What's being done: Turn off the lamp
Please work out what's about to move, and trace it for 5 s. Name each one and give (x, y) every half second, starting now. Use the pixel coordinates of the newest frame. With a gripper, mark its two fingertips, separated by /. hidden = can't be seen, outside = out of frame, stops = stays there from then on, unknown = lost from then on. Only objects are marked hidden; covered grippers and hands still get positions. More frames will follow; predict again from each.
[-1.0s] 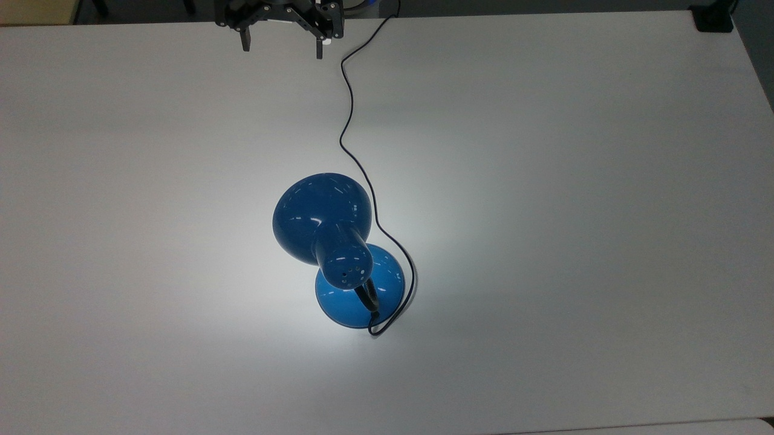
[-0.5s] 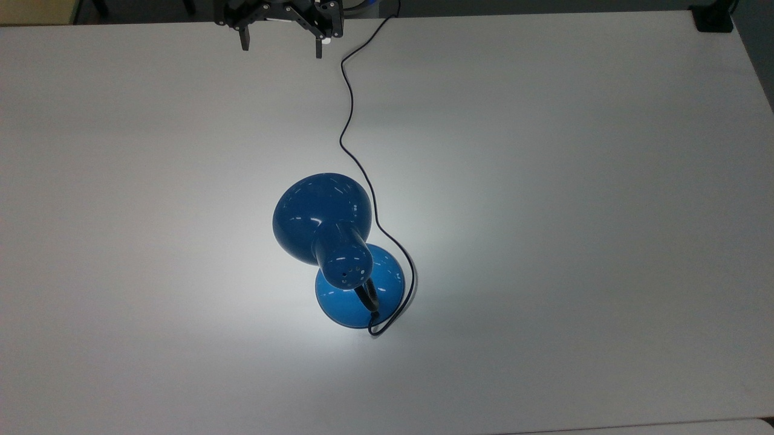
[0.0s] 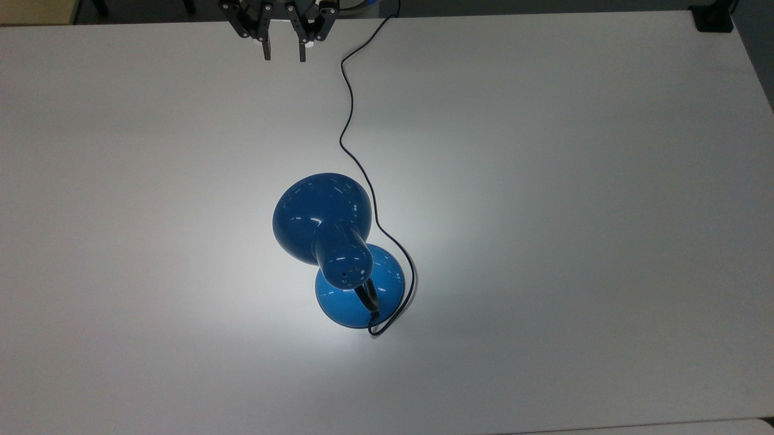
black two-finger gripper: (267, 60)/(302, 62) (289, 64)/(295, 64) (313, 145)/(319, 145) (331, 225)/(337, 224) (340, 248)/(346, 247) (342, 254)/(348, 252) (343, 256)/(350, 255) (343, 253)/(350, 252) (345, 245)/(351, 244) (348, 246)/(354, 245) (350, 251)/(356, 249)

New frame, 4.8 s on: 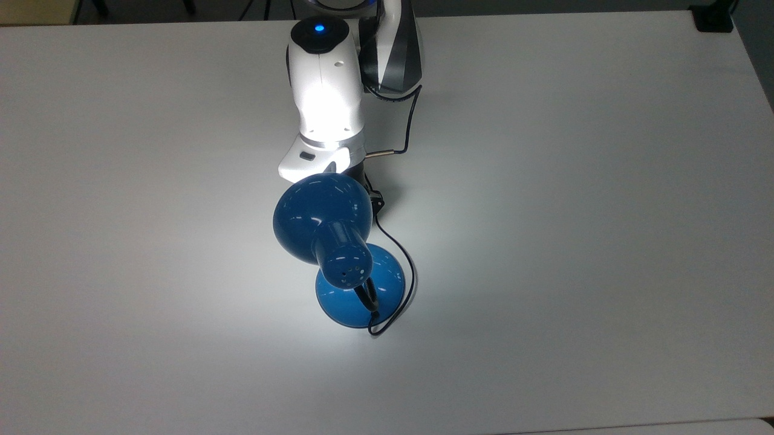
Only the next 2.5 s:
black two-finger gripper: (350, 250)/(356, 249) (350, 251)/(356, 250) (350, 255)/(356, 254) (346, 231)/(361, 227) (336, 194)/(362, 188) (293, 83)/(331, 83)

